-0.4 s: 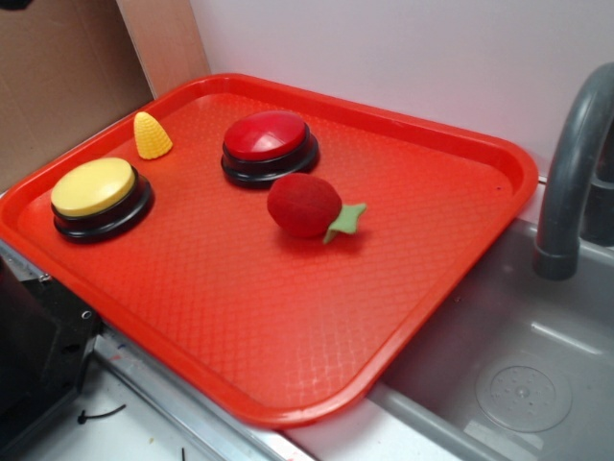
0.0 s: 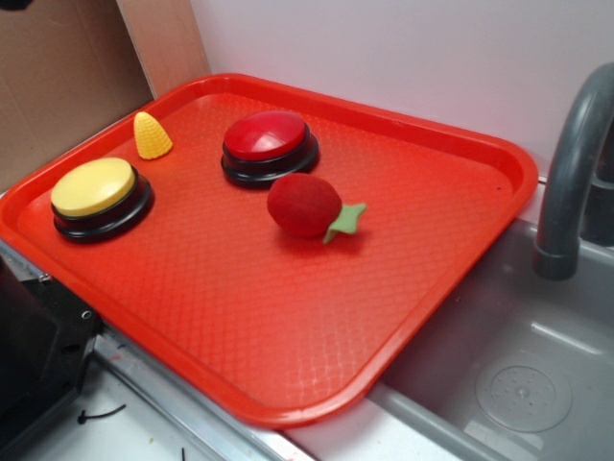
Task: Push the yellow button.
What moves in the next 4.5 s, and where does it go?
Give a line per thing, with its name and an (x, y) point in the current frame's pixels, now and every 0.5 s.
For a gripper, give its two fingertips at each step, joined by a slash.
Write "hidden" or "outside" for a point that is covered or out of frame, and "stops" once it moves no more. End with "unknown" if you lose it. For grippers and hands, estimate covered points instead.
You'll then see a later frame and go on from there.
robot's right gripper: outside/(22, 9) (32, 91)/(86, 103) (79, 161)/(121, 183) (87, 167)/(126, 192) (62, 134)/(106, 161) (48, 123)/(94, 148) (30, 106)/(79, 131) (3, 87)/(55, 110) outside/(46, 102) outside/(39, 91)

